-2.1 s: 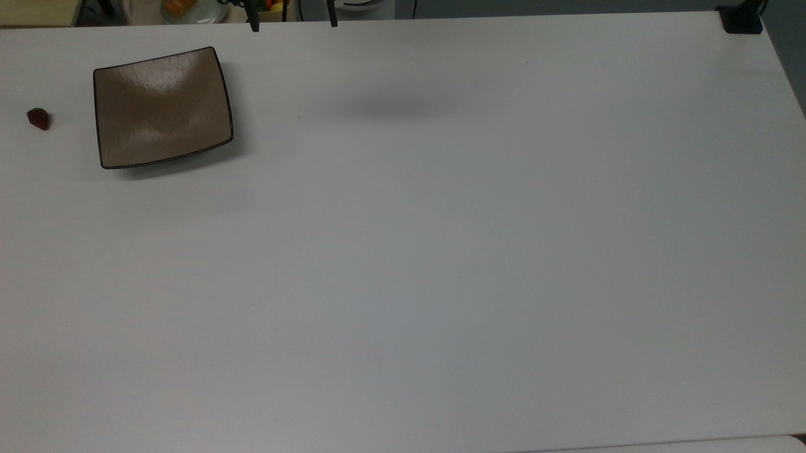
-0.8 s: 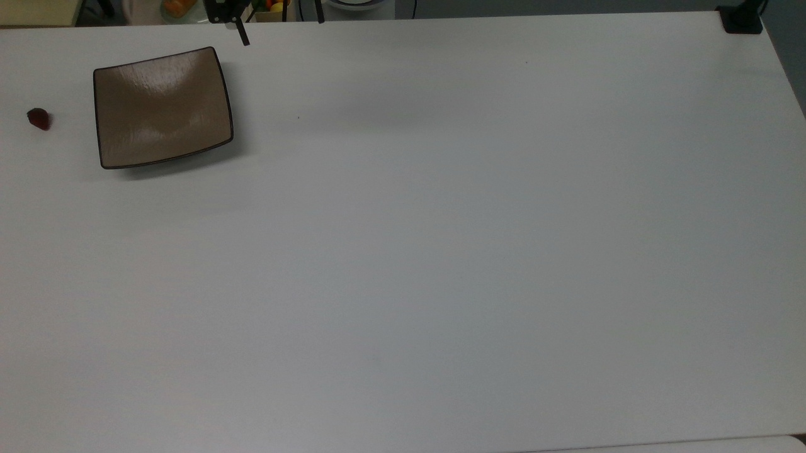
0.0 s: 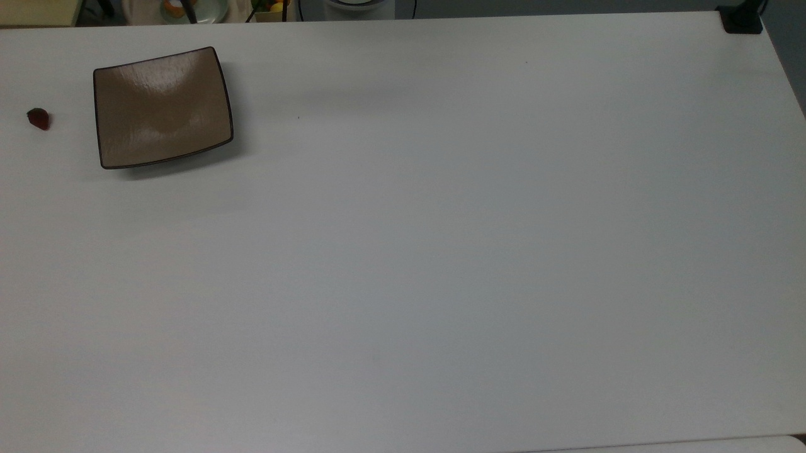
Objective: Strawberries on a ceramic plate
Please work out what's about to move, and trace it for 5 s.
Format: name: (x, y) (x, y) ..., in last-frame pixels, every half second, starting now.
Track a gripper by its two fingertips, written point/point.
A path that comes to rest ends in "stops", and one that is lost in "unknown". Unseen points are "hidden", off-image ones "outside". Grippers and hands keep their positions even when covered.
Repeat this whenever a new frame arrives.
gripper: (196, 21)/(268, 8) (134, 16)/(208, 9) (76, 47)/(148, 45) (49, 67)/(117, 62) (32, 92)/(96, 87) (24, 108)/(74, 100) (33, 118)/(65, 108) (24, 121)/(55, 111) (21, 124)/(51, 115) (25, 121)/(46, 114) (27, 119)/(43, 113)

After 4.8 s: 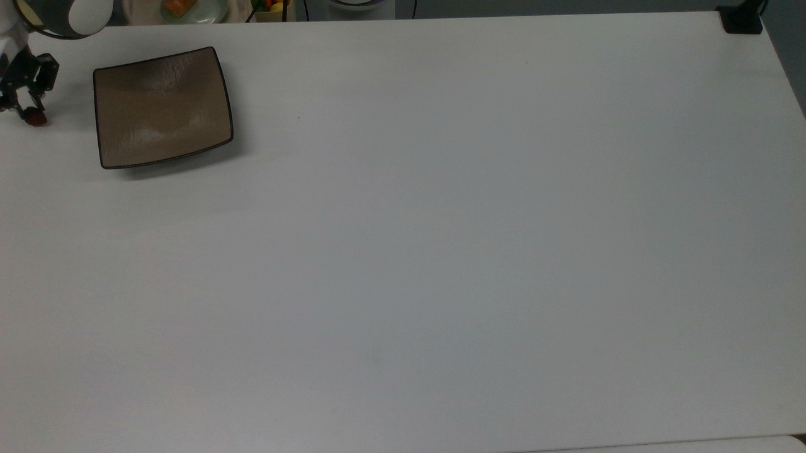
red strawberry: (35, 116) (35, 116) (35, 116) (35, 116) (34, 112) (24, 95) (47, 73) (86, 53) (134, 53) (164, 70) (166, 97)
gripper: (27, 119)/(43, 113) (27, 119)/(43, 113) (28, 119)/(43, 113) (28, 118)/(43, 112) (26, 116)/(42, 111) (18, 99)/(34, 93) (20, 77)/(37, 71) (72, 51)/(89, 43) (128, 54)/(145, 48) (157, 73)/(173, 68) (159, 102)/(174, 98)

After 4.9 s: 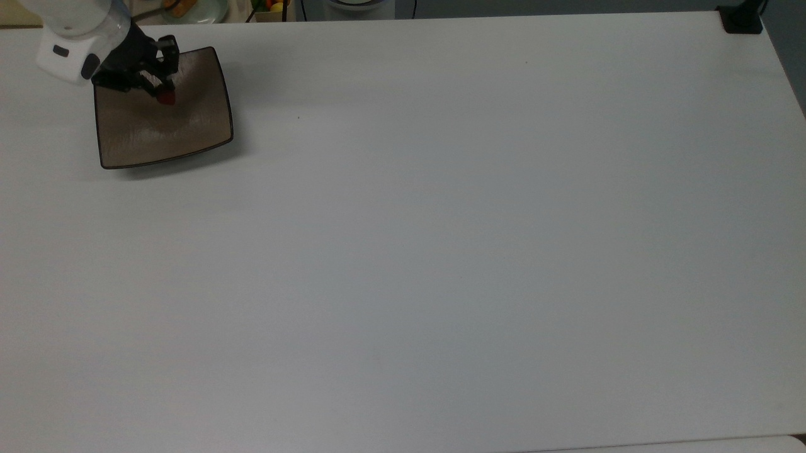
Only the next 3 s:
red strawberry: (165, 94) (169, 113) (166, 120) stops
gripper: (159, 98)/(174, 93) (162, 118)/(177, 114) (151, 118)/(182, 110) (117, 96)/(177, 90) (132, 16)/(202, 13) outside (291, 12)/(365, 6)

